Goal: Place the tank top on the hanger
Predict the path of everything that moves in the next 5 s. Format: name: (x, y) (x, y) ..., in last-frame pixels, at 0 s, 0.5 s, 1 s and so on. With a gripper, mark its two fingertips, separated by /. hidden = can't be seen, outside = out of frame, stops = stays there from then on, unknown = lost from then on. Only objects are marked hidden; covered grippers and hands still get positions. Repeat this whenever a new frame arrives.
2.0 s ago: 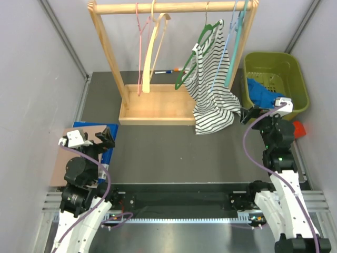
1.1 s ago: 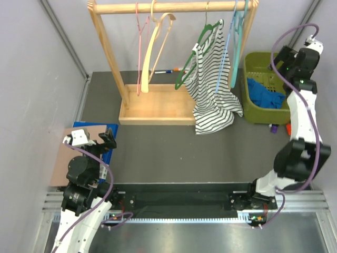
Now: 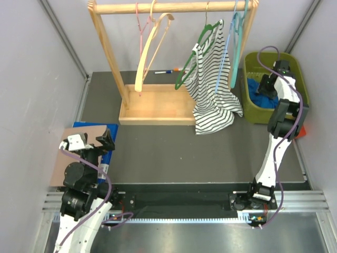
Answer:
blue tank top: (263, 95) (267, 84) (275, 64) (267, 101) (222, 137) (183, 161) (183, 161) (183, 161) (183, 156) (178, 151) (174, 149)
robot's left gripper: (86, 133)/(107, 129) (84, 134)/(105, 129) (83, 134)/(104, 129) (84, 134)/(105, 129) (98, 127)/(118, 124) (113, 136)/(129, 131) (137, 152)/(151, 150) (162, 161)/(176, 162) (164, 154)/(165, 154) (129, 131)/(136, 130) (136, 133)/(150, 132)
robot's right gripper: (255, 97)/(263, 100) (266, 77)/(267, 77) (282, 57)/(283, 57) (272, 93)/(273, 93) (217, 133)/(218, 133) (174, 153)/(187, 148) (203, 147)/(219, 148) (211, 157)/(227, 161) (218, 159)/(219, 159) (219, 142)/(219, 142) (222, 151)/(222, 151)

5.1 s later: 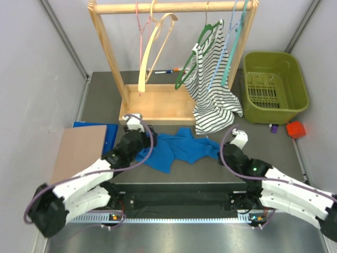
blue tank top: (173, 149) (168, 147) (170, 148) (173, 141) (168, 147) stops
robot's left gripper: (142, 134)/(156, 134) (171, 130)/(184, 132) (185, 130)/(185, 130) (159, 109)/(159, 109) (143, 133)/(153, 135) (134, 129)/(151, 133) (112, 87)/(135, 88) (118, 56)/(142, 55) (112, 37)/(132, 35) (125, 44)/(142, 43) (136, 49)/(144, 48)
robot's right gripper: (219, 154)/(219, 154) (205, 163)/(206, 163) (210, 162)/(211, 162) (217, 148)/(217, 148) (218, 144)/(219, 145) (212, 149)/(228, 150) (210, 150)/(227, 150) (209, 153)/(225, 154) stops

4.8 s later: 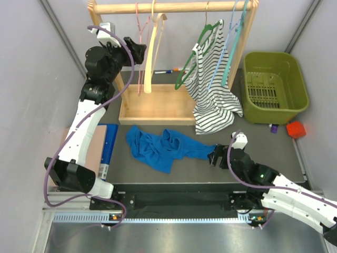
pink hanger: (143, 51) (141, 49) (135, 43) (126, 76) (142, 137) (154, 145) (160, 147) (166, 148) (187, 144) (215, 146) (217, 149)
robot's left gripper: (128, 46)/(144, 45) (141, 49)/(142, 49) (138, 42)/(138, 42) (126, 75)/(126, 75) (143, 134)/(143, 134) (156, 146)/(156, 146) (163, 148)/(163, 148) (164, 151)/(170, 152) (163, 147)/(179, 155) (173, 143)/(183, 148) (177, 142)/(186, 145)
robot's right gripper: (209, 155)/(224, 155) (209, 155)/(224, 155) (209, 155)/(224, 155) (209, 155)/(224, 155) (197, 151)/(211, 150) (171, 142)/(184, 140) (159, 142)/(173, 139) (162, 137)/(162, 137) (186, 134)/(186, 134) (215, 138)/(216, 138) (219, 143)/(219, 143)

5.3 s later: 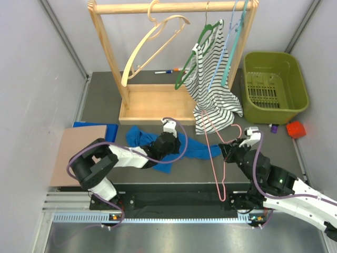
pink hanger: (219, 151) (220, 155) (208, 159) (200, 168) (196, 174) (197, 168) (196, 162) (189, 160) (185, 158) stops
robot's left gripper: (180, 142)/(180, 143) (169, 129)/(169, 129) (146, 124)/(146, 124) (139, 126)/(139, 126) (140, 126)/(140, 126) (146, 128)/(146, 128) (149, 130)/(149, 130) (150, 130)/(150, 130) (167, 139)/(167, 139) (151, 129)/(163, 139) (148, 127)/(161, 137)
robot's right gripper: (220, 143)/(220, 143) (219, 146)/(219, 146) (204, 151)/(205, 150) (197, 164)/(197, 163) (195, 168)/(195, 168) (199, 160)/(199, 159) (193, 155)/(193, 155) (187, 154)/(187, 154) (180, 152)/(180, 151) stops

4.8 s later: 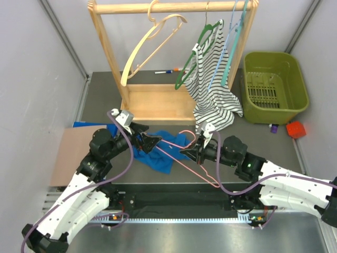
blue tank top: (160, 150) (159, 150) (159, 149) (160, 152) (162, 154) (162, 154) (162, 155) (162, 155) (162, 155) (168, 151) (171, 149)
pink hanger: (183, 156) (183, 158) (181, 159) (182, 161) (175, 144) (161, 140) (156, 141) (153, 142) (154, 144) (159, 145) (160, 145)
robot's left gripper: (149, 127)/(161, 136) (161, 132)/(167, 143) (173, 148)/(174, 154) (175, 157)/(175, 157) (171, 139)/(171, 139) (151, 137)/(152, 137) (149, 137)/(149, 137) (149, 137)/(149, 137) (151, 139)/(151, 139) (155, 143)/(155, 143) (156, 144)/(156, 144)
robot's right gripper: (180, 150)/(180, 149) (178, 155)/(178, 155) (180, 156)/(180, 156) (180, 156)/(180, 156) (184, 146)/(191, 132) (192, 146)/(201, 139) (175, 155)/(186, 151) (167, 149)/(178, 146) (179, 147)/(179, 147) (195, 132)/(195, 132) (205, 130)/(205, 130)

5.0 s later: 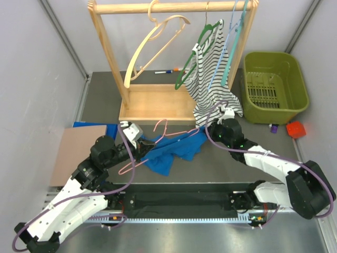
blue tank top: (171, 149) (170, 150) (167, 154) (170, 160) (170, 168) (169, 168) (168, 167) (163, 153) (156, 145) (152, 134) (153, 120)
pink hanger: (160, 145) (160, 146) (161, 149) (169, 156) (169, 159) (165, 158) (166, 151) (173, 131) (165, 115) (163, 98) (169, 79)
robot's left gripper: (156, 144)/(156, 144) (156, 144)/(156, 144) (157, 146)/(157, 146) (163, 155)/(163, 155) (162, 155)/(162, 156) (159, 154)/(159, 154) (155, 142)/(158, 155) (121, 117)/(140, 126) (101, 119)/(122, 119) (101, 120)/(123, 120) (98, 122)/(119, 121)
robot's right gripper: (205, 130)/(205, 130) (198, 133)/(198, 133) (184, 145)/(197, 137) (197, 148)/(209, 135) (199, 160)/(206, 143) (193, 167)/(197, 153) (194, 164)/(195, 163) (192, 154)/(192, 153) (168, 143)/(169, 143) (164, 120)/(165, 120) (159, 96)/(160, 96)

